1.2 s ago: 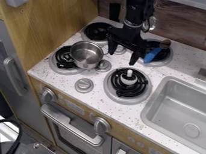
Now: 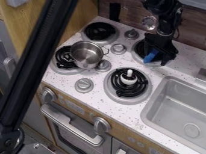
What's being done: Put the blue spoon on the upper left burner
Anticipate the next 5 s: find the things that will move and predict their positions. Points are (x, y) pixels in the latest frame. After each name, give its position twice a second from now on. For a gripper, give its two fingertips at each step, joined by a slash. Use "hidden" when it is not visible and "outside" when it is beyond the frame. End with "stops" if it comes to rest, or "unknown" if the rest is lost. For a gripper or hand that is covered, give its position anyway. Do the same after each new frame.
blue-handled spoon: (157, 51) (157, 51) (159, 53) (151, 46) (136, 36) (125, 33) (114, 29) (106, 26) stops
hanging metal skimmer: (150, 18) (151, 18) (151, 18) (150, 18) (149, 18) (146, 15) (144, 13) (144, 11) (152, 15) (158, 18) (153, 18)
robot gripper: (146, 56)/(163, 66) (141, 58)/(154, 64) (143, 61)/(153, 67) (137, 54)/(145, 60) (124, 43)/(133, 50) (113, 41)/(122, 47) (102, 39)/(112, 43) (93, 37)/(104, 41) (91, 38)/(106, 44) (89, 38)/(108, 46) (89, 38)/(108, 46)

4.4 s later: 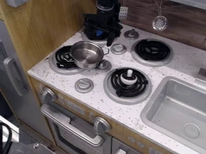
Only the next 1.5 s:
hanging metal skimmer: (159, 19) (154, 18) (150, 17) (148, 17)

